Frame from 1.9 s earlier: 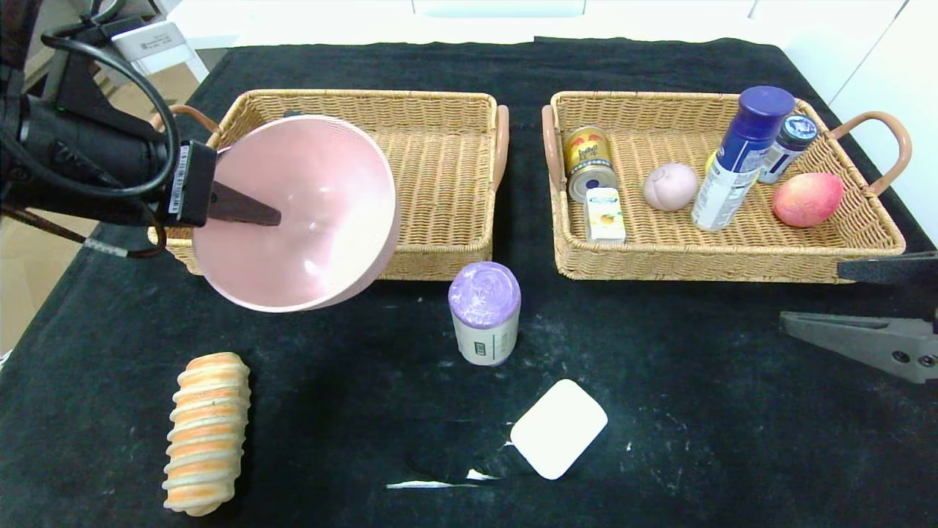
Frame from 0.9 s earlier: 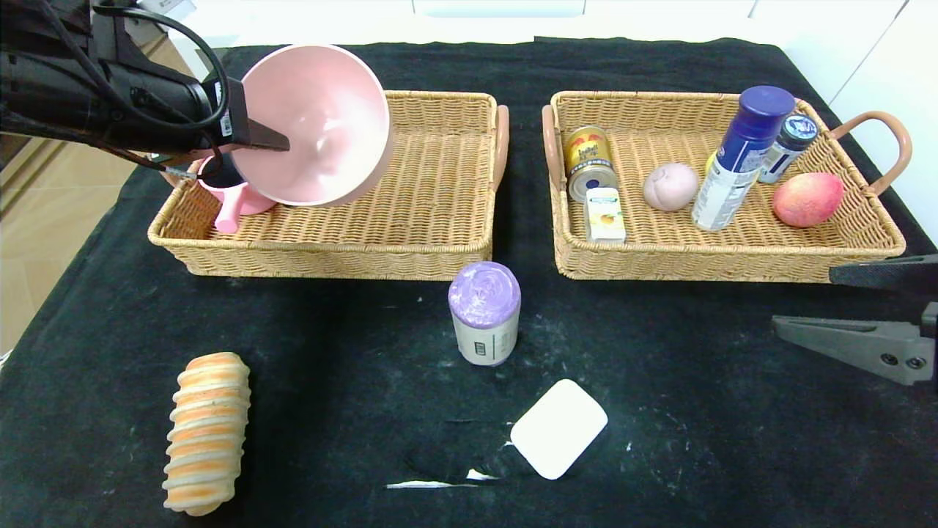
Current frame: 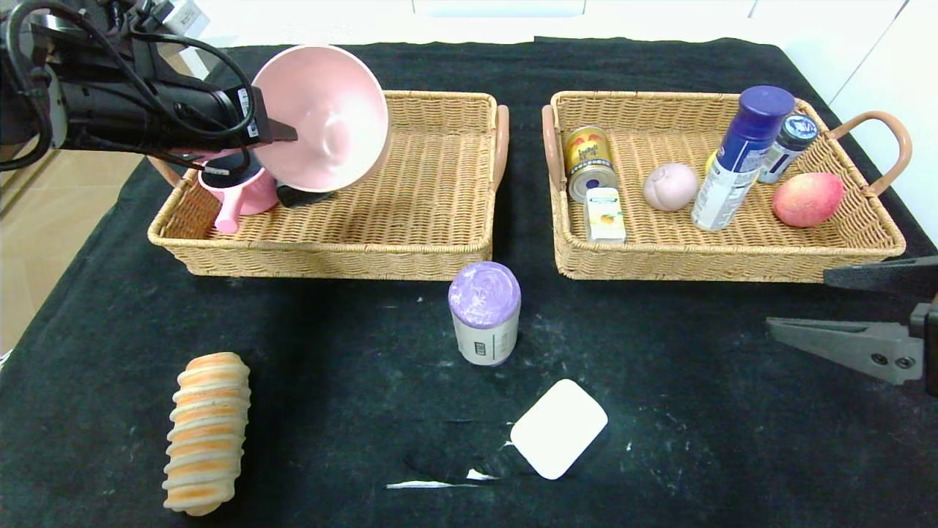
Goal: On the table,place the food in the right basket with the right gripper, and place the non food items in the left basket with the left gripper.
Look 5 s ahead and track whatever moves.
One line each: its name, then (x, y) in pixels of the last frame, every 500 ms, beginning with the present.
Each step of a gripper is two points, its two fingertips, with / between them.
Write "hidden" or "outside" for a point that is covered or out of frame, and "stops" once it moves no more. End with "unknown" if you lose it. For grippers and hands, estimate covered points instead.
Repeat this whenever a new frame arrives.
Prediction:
pink bowl: (318, 119) (318, 122) (363, 160) (384, 152) stops
left gripper: (298, 135)/(292, 138) (298, 138)/(292, 141) (311, 136)/(314, 126) (315, 135)/(318, 128) (315, 138)/(317, 132) (339, 162)/(335, 155) (366, 195)/(357, 187) (420, 271)/(409, 266) (465, 329)/(451, 323) (486, 373)/(461, 360) (509, 360)/(456, 330)

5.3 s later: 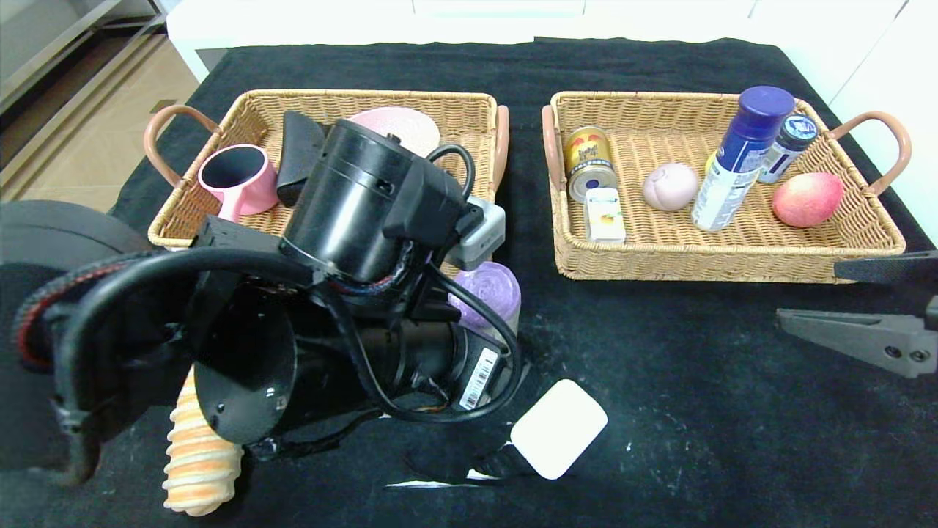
purple roll with white label: (485, 312) (485, 312) (485, 312) (485, 312) (485, 312) (485, 312) (486, 312) (484, 307) (477, 294) (447, 249) (409, 193)
left gripper: (525, 352)/(453, 309) (525, 343)/(454, 300) (525, 334)/(454, 290) (525, 329)/(451, 290) (519, 326)/(454, 296) (516, 326)/(456, 299) (517, 325)/(456, 299) (515, 319)/(455, 293) (508, 303)/(449, 278) (482, 257)/(432, 231) (451, 201)/(412, 171)
right gripper: (775, 317)/(834, 270) (779, 312)/(838, 265) (783, 306)/(843, 261) (785, 304)/(846, 259) (786, 304)/(847, 258) stops

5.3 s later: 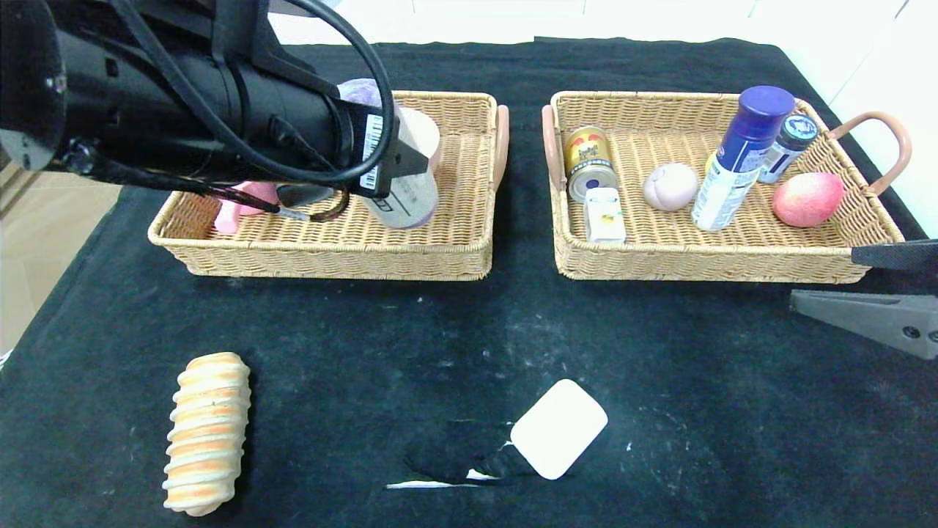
pink bowl: (383, 154) (383, 154) (383, 154) (383, 154) (380, 156) (358, 171) (344, 181) stops
purple roll with white label: (384, 155) (346, 108) (323, 94) (312, 91) (310, 105) (298, 170) (288, 217) stops
left gripper: (429, 163)/(399, 132) (385, 112)/(363, 92) (357, 95)/(339, 78) (343, 92)/(328, 76) (344, 99)/(327, 82) (353, 103)/(314, 80) (360, 106)/(305, 79) (365, 96)/(310, 70) (388, 79)/(323, 56) (432, 110)/(354, 83) (483, 190)/(399, 153)

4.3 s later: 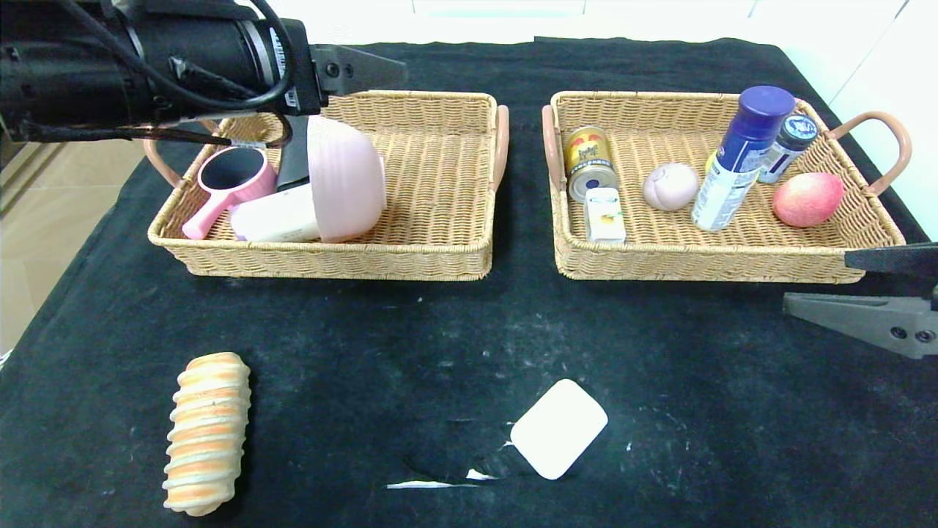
left gripper: (407, 72)/(333, 50) (459, 153)/(378, 120) (511, 234)/(423, 191) (552, 308)/(460, 258) (573, 370)/(482, 318) (593, 432)/(503, 378) (606, 472)/(517, 413) (608, 478)/(519, 412) (610, 481)/(521, 410) (610, 477)/(522, 405) (608, 472)/(524, 402)

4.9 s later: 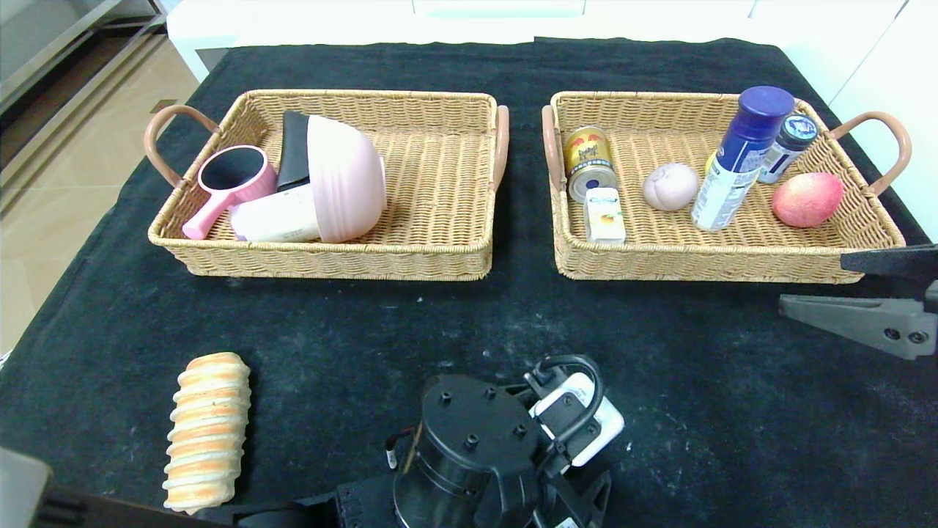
white soap bar: (558, 428) (558, 428) (558, 428) hidden hidden hidden hidden (481, 243) (430, 191) (423, 170) (420, 161)
left gripper: (610, 474)/(523, 402) (595, 461)/(531, 404) (592, 459)/(532, 405) (593, 458)/(533, 404) (595, 447)/(535, 393) (573, 397)/(513, 346) (543, 333)/(483, 286) (510, 270)/(451, 227) (457, 214)/(402, 179) (451, 192)/(396, 159) (446, 182)/(392, 151)

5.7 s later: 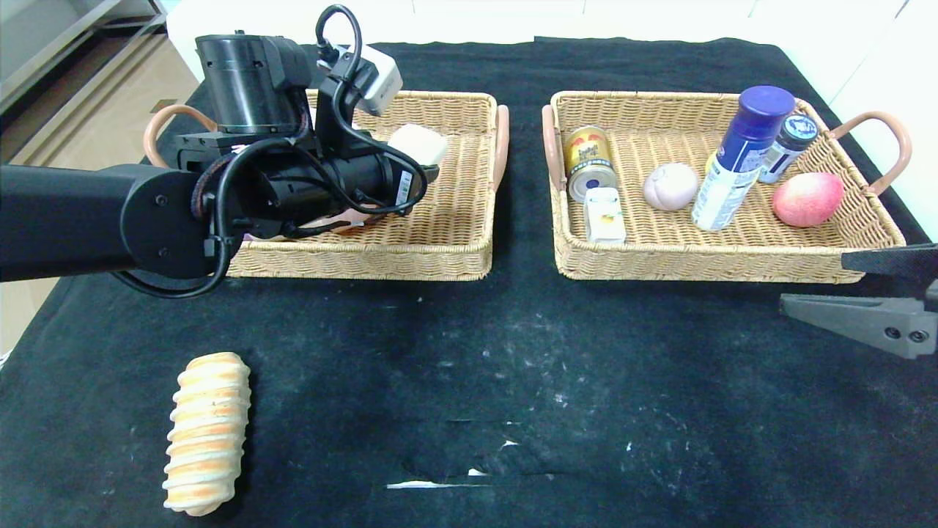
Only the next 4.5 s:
white soap bar: (415, 150) (420, 196) stops
left gripper: (440, 170)/(388, 141) (443, 172)/(379, 138) (450, 176)/(377, 136) (453, 176)/(375, 136) (440, 186)/(366, 148) (383, 231)/(316, 190) (332, 288)/(264, 249) (285, 348)/(213, 311) (252, 405)/(179, 370) (248, 416)/(176, 378)

